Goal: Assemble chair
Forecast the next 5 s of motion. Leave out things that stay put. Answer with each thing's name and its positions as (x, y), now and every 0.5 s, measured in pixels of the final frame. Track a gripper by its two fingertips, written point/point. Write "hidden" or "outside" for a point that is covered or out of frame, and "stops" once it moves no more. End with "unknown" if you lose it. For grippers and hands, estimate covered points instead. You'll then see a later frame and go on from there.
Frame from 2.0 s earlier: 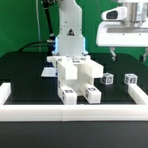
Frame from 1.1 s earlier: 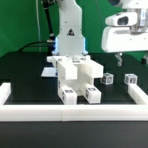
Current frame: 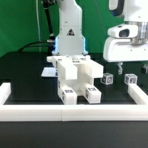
white cube nut with markers: (131, 79) (131, 79) (131, 79) (129, 77) (128, 68) (126, 61) (113, 49) (108, 46) (98, 45) (94, 45) (90, 46)
gripper: (124, 74)/(143, 73) (123, 79)/(141, 78) (125, 81)/(137, 81) (126, 81)/(134, 80) (124, 70)/(132, 69) (123, 62)/(131, 61) (110, 53)/(118, 53) (106, 48)/(114, 48) (92, 47)/(99, 47) (89, 47)/(96, 46) (85, 48)/(92, 47)

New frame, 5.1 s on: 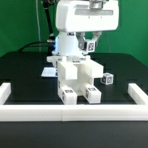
white cube nut with markers: (89, 46) (89, 47) (89, 49) (89, 51) (90, 52) (90, 53) stops
gripper: (84, 48)/(91, 47) (84, 48)/(91, 48) (84, 52)/(91, 51) (84, 53)/(91, 52) (85, 55)/(92, 54) (84, 58)/(91, 57) (84, 58)/(91, 57) (84, 58)/(91, 57) (84, 58)/(92, 57) (84, 57)/(93, 58) (84, 57)/(94, 58)

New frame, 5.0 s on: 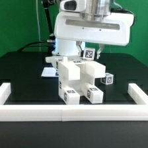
gripper: (84, 57)/(94, 58) (82, 57)/(96, 59) (78, 56)/(100, 57) (78, 56)/(98, 55) (79, 57)/(95, 54) (81, 57)/(93, 54) (84, 57)/(90, 55) (84, 56)/(91, 55) (83, 56)/(92, 56) (83, 56)/(93, 56) (84, 56)/(94, 57)

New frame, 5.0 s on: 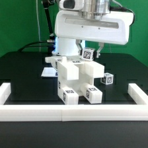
gripper: (84, 56)/(94, 57) (85, 55)/(95, 57) (81, 54)/(102, 57) (80, 54)/(101, 54) (79, 55)/(98, 54) (81, 56)/(94, 53) (84, 55)/(91, 54) (83, 55)/(92, 54) (83, 54)/(93, 55) (84, 54)/(94, 55) (86, 54)/(95, 56)

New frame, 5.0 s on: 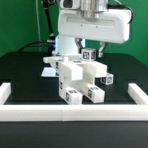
gripper: (86, 54)/(95, 56) (80, 54)/(101, 57) (79, 55)/(101, 56) (79, 55)/(97, 53) (84, 55)/(92, 54) (84, 55)/(92, 54) (83, 55)/(93, 55) (84, 54)/(94, 55) (84, 54)/(94, 55) (86, 54)/(95, 56) (89, 54)/(95, 56)

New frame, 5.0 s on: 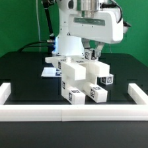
white cube nut with markers: (91, 55) (91, 55) (91, 55) (91, 55) (92, 55) (92, 55) (92, 55) (92, 55) (93, 55) (95, 55) (96, 55)
gripper: (89, 54)/(95, 56) (85, 53)/(100, 57) (82, 54)/(104, 55) (81, 55)/(104, 54) (82, 56)/(102, 54) (87, 55)/(96, 55) (87, 55)/(97, 55) (88, 54)/(97, 55) (89, 54)/(98, 55) (93, 54)/(99, 56) (91, 53)/(103, 56)

